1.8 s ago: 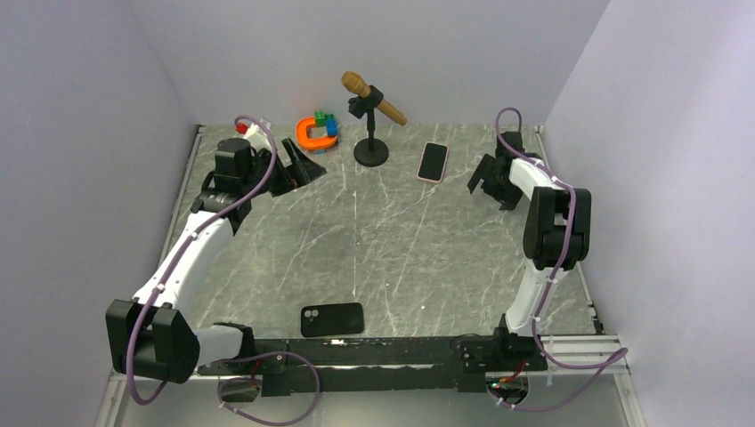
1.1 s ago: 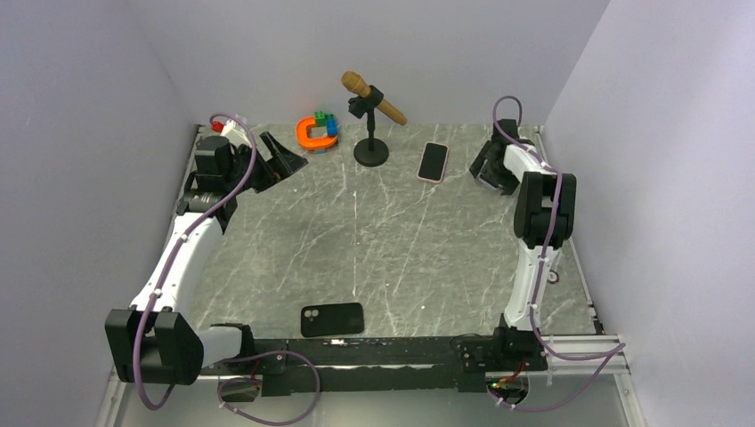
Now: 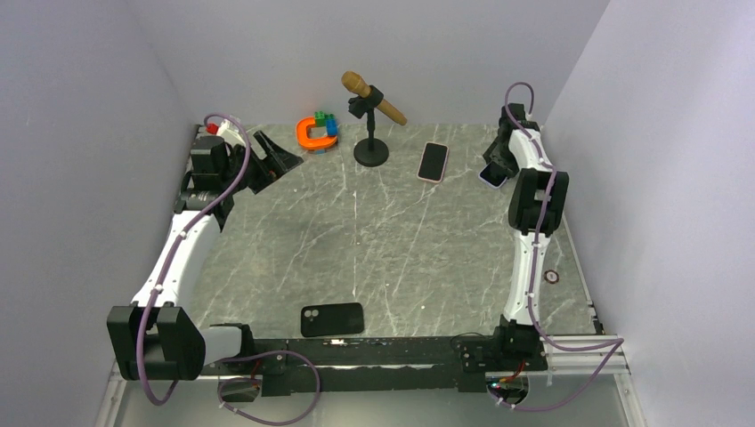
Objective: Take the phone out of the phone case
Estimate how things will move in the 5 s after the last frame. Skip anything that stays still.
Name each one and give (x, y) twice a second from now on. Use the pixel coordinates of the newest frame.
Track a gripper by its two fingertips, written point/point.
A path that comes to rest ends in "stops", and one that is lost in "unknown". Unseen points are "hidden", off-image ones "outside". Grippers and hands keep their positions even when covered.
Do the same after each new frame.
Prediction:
black-screen phone with blue edges: (497, 171) (478, 209) (415, 230) (371, 240) (345, 245) (342, 247) (347, 254) (351, 267) (357, 263) (368, 247) (373, 240)
lavender phone case: (497, 171) (478, 209) (415, 230) (371, 240) (345, 245) (342, 247) (347, 254) (351, 267) (357, 263) (368, 247) (373, 240)
robot's left gripper: (280, 174)/(301, 160) (292, 183)/(317, 171) (310, 227)/(331, 221) (331, 239)/(348, 235) (336, 238)/(345, 235) (339, 238)/(341, 237) (352, 237)/(354, 237) (359, 255)/(359, 257) (356, 250)/(355, 267) (359, 266)/(359, 272) (362, 267)/(362, 268)
robot's right gripper: (491, 169)/(507, 180) (471, 194)/(490, 207) (415, 222)/(435, 224) (361, 247)/(382, 240) (331, 256)/(354, 245) (325, 260)/(357, 245) (347, 262)/(371, 245) (359, 286)/(366, 274) (360, 280)/(361, 278) (364, 265)/(365, 263) (372, 246)/(375, 240)

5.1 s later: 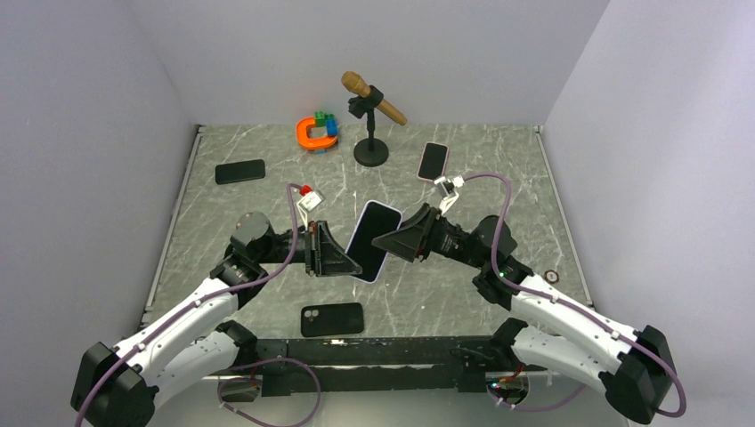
robot's left gripper: (362, 268)/(362, 269) (360, 267)/(359, 275) (359, 265)/(358, 271) (360, 273)/(359, 274) (359, 275)/(358, 276) (362, 263)/(355, 280) (362, 266)/(351, 291) (365, 270)/(358, 284) (362, 277)/(359, 284) (364, 277)/(362, 282) (360, 260)/(362, 268)
robot's right gripper: (373, 239)/(375, 234) (374, 229)/(374, 228) (385, 227)/(384, 227) (382, 228)/(381, 228) (382, 226)/(379, 227) (386, 234)/(384, 234) (379, 230)/(377, 230) (381, 230)/(378, 230) (379, 231)/(377, 230) (365, 225)/(364, 224) (357, 216)/(356, 215)

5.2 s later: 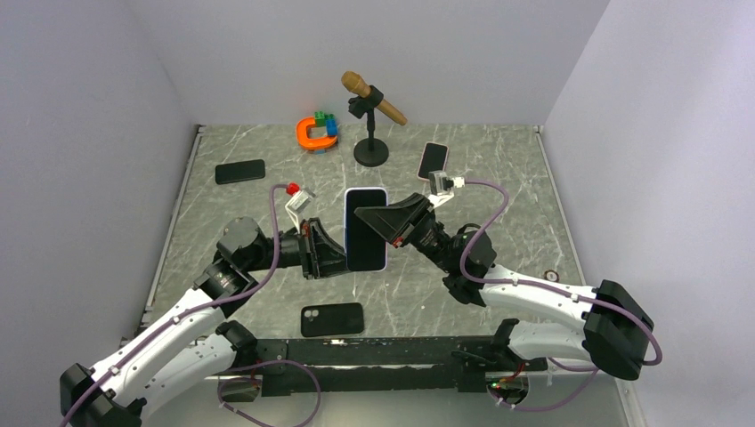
black-screen phone with blue edges: (366, 229) (354, 216) (379, 234) (391, 239) (394, 239) (394, 239) (394, 239) (392, 238) (391, 236) (391, 233) (385, 231)
lavender phone case: (366, 229) (354, 216) (379, 234) (391, 239) (394, 239) (394, 239) (394, 239) (392, 238) (391, 236) (391, 233) (385, 231)
robot's left gripper: (362, 261)/(363, 262) (341, 240)/(343, 240) (333, 245)/(353, 256) (357, 272)/(355, 285) (372, 284)/(369, 294) (376, 281)/(376, 290) (374, 281)/(374, 291) (375, 280)/(375, 289) (372, 272)/(372, 276) (368, 270)/(368, 274) (366, 267)/(366, 271)
robot's right gripper: (354, 211)/(354, 210) (346, 198)/(346, 199) (366, 215)/(365, 215) (390, 217)/(389, 217) (386, 218)/(385, 218) (386, 218)/(386, 218) (384, 218)/(384, 218) (384, 218)/(384, 218) (384, 213)/(384, 214) (383, 212)/(382, 213) (376, 209)/(376, 209)

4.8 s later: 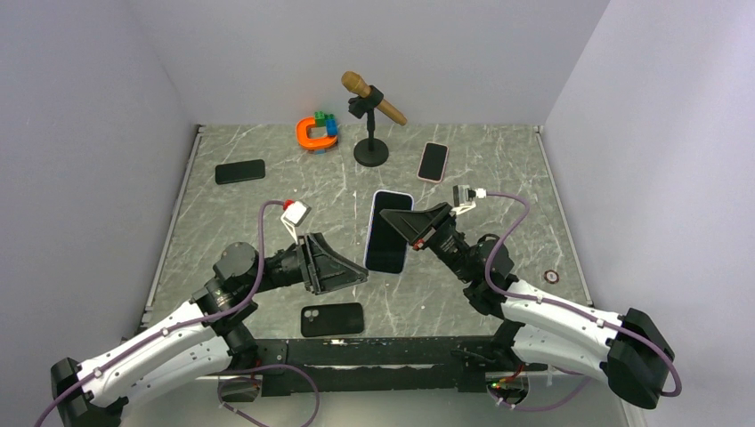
black-screen phone with blue edges: (388, 231) (380, 231) (376, 253) (386, 240) (386, 233) (387, 231) (387, 230) (384, 233) (365, 229) (332, 204) (322, 202)
lavender phone case: (388, 231) (380, 231) (376, 253) (386, 240) (386, 233) (387, 231) (387, 230) (384, 233) (365, 229) (332, 204) (322, 202)
robot's left gripper: (367, 268)/(367, 273) (364, 267)/(367, 268) (365, 252)/(367, 253) (366, 264)/(361, 270) (368, 267)/(365, 272) (368, 268)/(367, 273) (369, 268)/(368, 273) (369, 262)/(372, 261) (372, 262)/(373, 262) (351, 231)/(351, 231) (341, 223)/(341, 223)
robot's right gripper: (381, 211)/(380, 211) (372, 212)/(372, 211) (367, 231)/(366, 231) (376, 218)/(376, 218) (378, 211)/(378, 212) (379, 209)/(379, 210) (379, 207)/(379, 208) (376, 211)/(376, 211) (348, 214)/(348, 215) (364, 242)/(369, 241) (335, 239)/(339, 235)

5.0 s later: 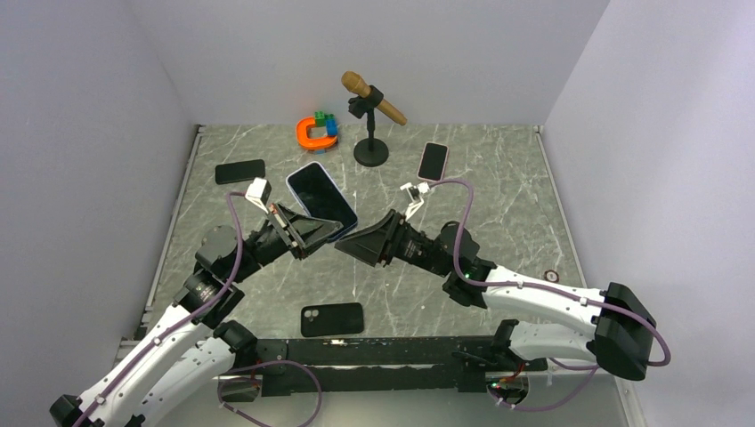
black-screen phone with blue edges: (322, 202) (315, 201) (318, 206) (329, 208) (301, 205) (250, 209) (235, 200) (235, 192) stops
lavender phone case: (322, 202) (315, 201) (318, 207) (331, 216) (386, 210) (408, 225) (405, 232) (385, 244) (361, 266) (331, 283) (329, 288)
robot's left gripper: (341, 223)/(341, 223) (336, 223)/(336, 222) (338, 229)/(338, 228) (345, 232)/(345, 231) (324, 224)/(325, 223) (267, 206)/(267, 205) (254, 195)/(254, 194) (257, 195)/(254, 169) (268, 211)/(268, 180) (257, 176)/(271, 154) (258, 172)/(273, 153)
robot's right gripper: (336, 242)/(340, 238) (332, 234)/(335, 231) (337, 228)/(341, 226) (345, 224)/(347, 225) (396, 226)/(398, 227) (418, 242)/(420, 243) (417, 245)/(419, 246) (398, 254)/(400, 255) (381, 268)/(383, 268) (347, 281)/(349, 280) (342, 286)/(355, 278)

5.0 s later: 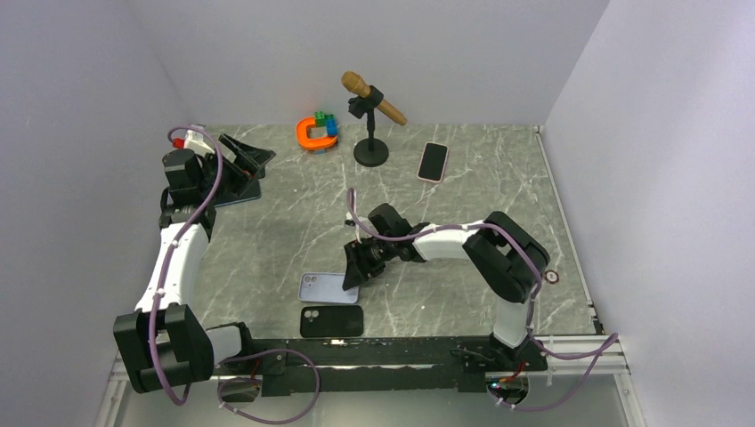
phone in pink case: (433, 162) (433, 162) hidden (433, 162) (433, 163) (431, 183) (430, 231) (414, 241) (393, 243) (381, 246) (380, 245)
robot's left gripper: (257, 172)/(272, 153) (250, 171)/(265, 151) (251, 176)/(263, 155) (249, 176)/(258, 155) (247, 176)/(254, 155) (253, 181)/(266, 161) (282, 176)/(302, 164) (330, 254)/(348, 264) (355, 259)/(379, 273) (359, 260)/(379, 271) (370, 263)/(372, 264)
robot's right gripper: (344, 287)/(354, 281) (385, 230)/(416, 235) (408, 185)/(437, 193) (417, 174)/(445, 182) (420, 162)/(442, 167) (424, 188)/(445, 194) (422, 233)/(442, 242) (414, 237)/(423, 251) (385, 238)/(393, 251) (376, 245)/(385, 257) (370, 246)/(382, 256)

